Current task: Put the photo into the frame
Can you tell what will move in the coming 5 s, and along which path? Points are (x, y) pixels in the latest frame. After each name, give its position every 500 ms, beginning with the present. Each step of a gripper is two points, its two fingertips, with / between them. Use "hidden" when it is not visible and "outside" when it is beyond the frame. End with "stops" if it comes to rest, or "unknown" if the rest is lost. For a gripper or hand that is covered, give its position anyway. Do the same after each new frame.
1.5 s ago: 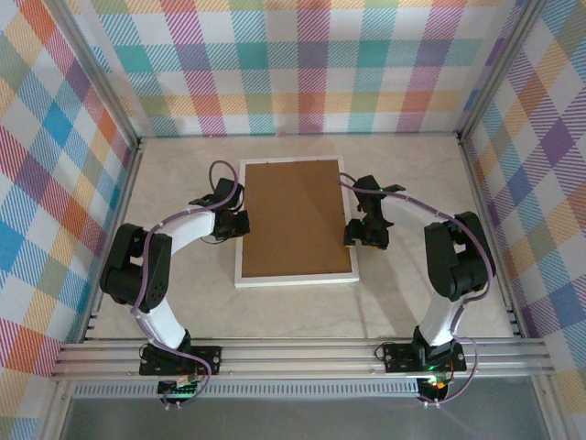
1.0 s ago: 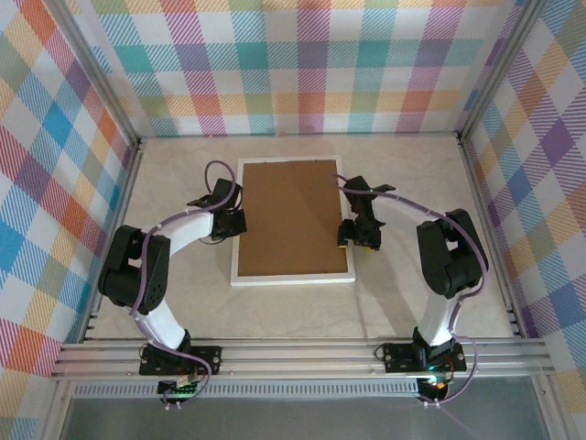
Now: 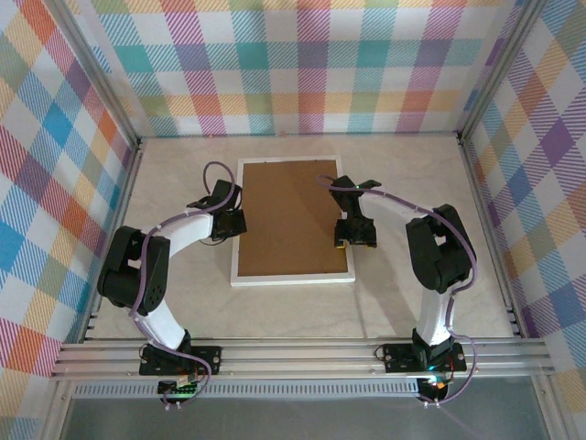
robot's left gripper: (236, 229)/(236, 229) (236, 229)/(236, 229) (234, 227)/(235, 227) (240, 230)/(240, 230) (220, 220)/(234, 215) (214, 197)/(231, 189) (222, 187)/(237, 182) (219, 186)/(229, 183) (218, 184)/(228, 181) (221, 185)/(231, 181) (222, 185)/(232, 182)
robot's right gripper: (342, 250)/(363, 250) (342, 249)/(362, 250) (336, 249)/(357, 251) (339, 234)/(359, 238) (344, 188)/(362, 194) (344, 191)/(356, 194) (339, 196)/(345, 197) (330, 199)/(336, 200) stops

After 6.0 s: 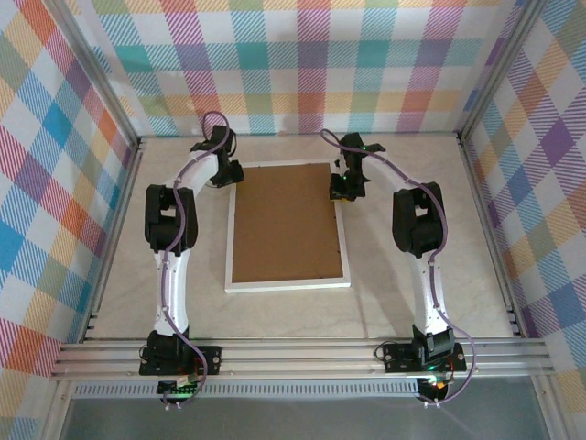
robot's left gripper: (230, 185)/(240, 182) (234, 185)/(243, 182) (232, 185)/(245, 181) (215, 181)/(228, 175) (221, 192)/(234, 186) (223, 192)/(235, 186) (225, 189)/(238, 184) (231, 191)/(242, 186) (232, 190)/(245, 183) (217, 178)/(235, 169) (213, 230)/(230, 221)

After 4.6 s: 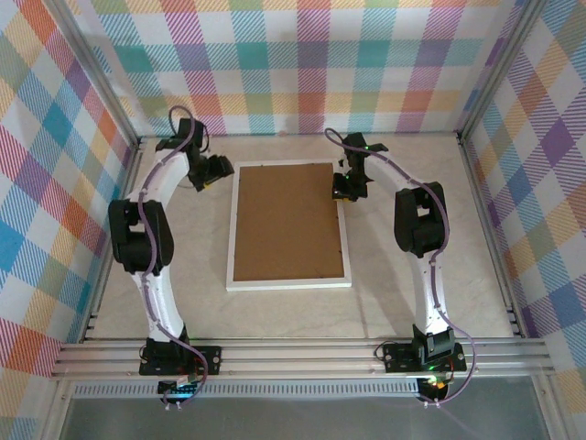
robot's left gripper: (213, 185)/(230, 176) (214, 228)/(230, 220) (217, 219)/(233, 211) (220, 222)/(236, 213) (220, 222)/(237, 214) (227, 223)/(241, 215) (225, 215)/(243, 206) (210, 231)/(228, 221) (210, 264)/(228, 256) stops

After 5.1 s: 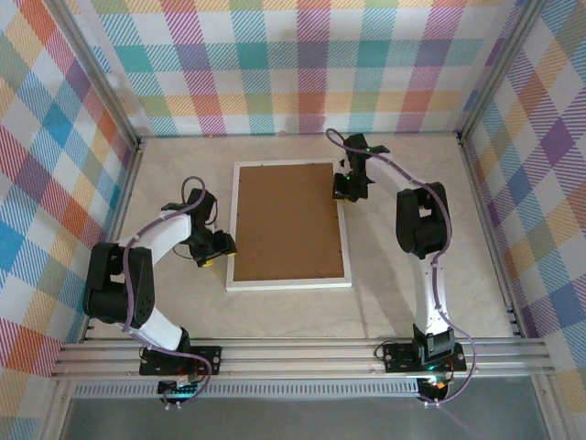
robot's left gripper: (214, 262)/(231, 255) (217, 261)/(234, 254) (216, 262)/(234, 256) (214, 260)/(232, 254) (217, 263)/(234, 256) (226, 265)/(243, 259) (226, 261)/(245, 255) (219, 243)/(241, 236) (212, 263)/(234, 256) (214, 265)/(236, 258) (211, 247)/(234, 237)

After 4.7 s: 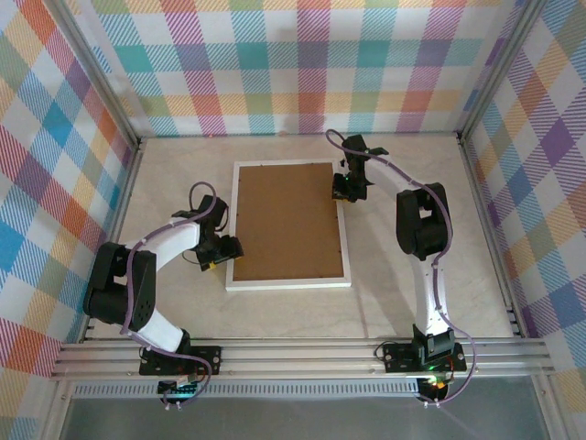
white picture frame with brown backing: (287, 225) (287, 225) (287, 224) (290, 223) (293, 222) (293, 222) (293, 223) (293, 224) (296, 223) (299, 221) (300, 220)
robot's left gripper: (216, 266)/(237, 258) (209, 217)/(235, 203) (222, 216)/(246, 201) (242, 196)/(262, 182) (236, 174)/(261, 162) (216, 244)/(245, 231) (221, 281)/(248, 263) (228, 265)/(253, 247) (222, 231)/(246, 214) (230, 198)/(253, 183) (220, 210)/(247, 197)
robot's right gripper: (335, 199)/(340, 200) (333, 194)/(352, 197) (335, 232)/(355, 235) (321, 254)/(342, 257) (332, 224)/(356, 226) (349, 171)/(371, 173) (336, 167)/(356, 169) (344, 182)/(364, 184) (357, 207)/(378, 211) (355, 240)/(376, 245) (357, 187)/(374, 190)

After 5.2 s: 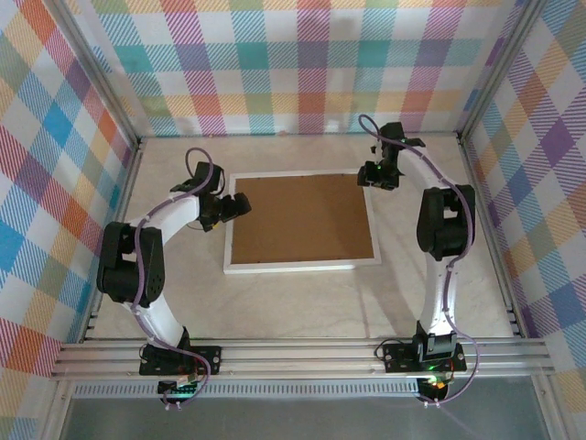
robot's left gripper: (220, 222)/(245, 211) (226, 224)/(243, 217) (224, 228)/(241, 223) (226, 226)/(235, 224) stops

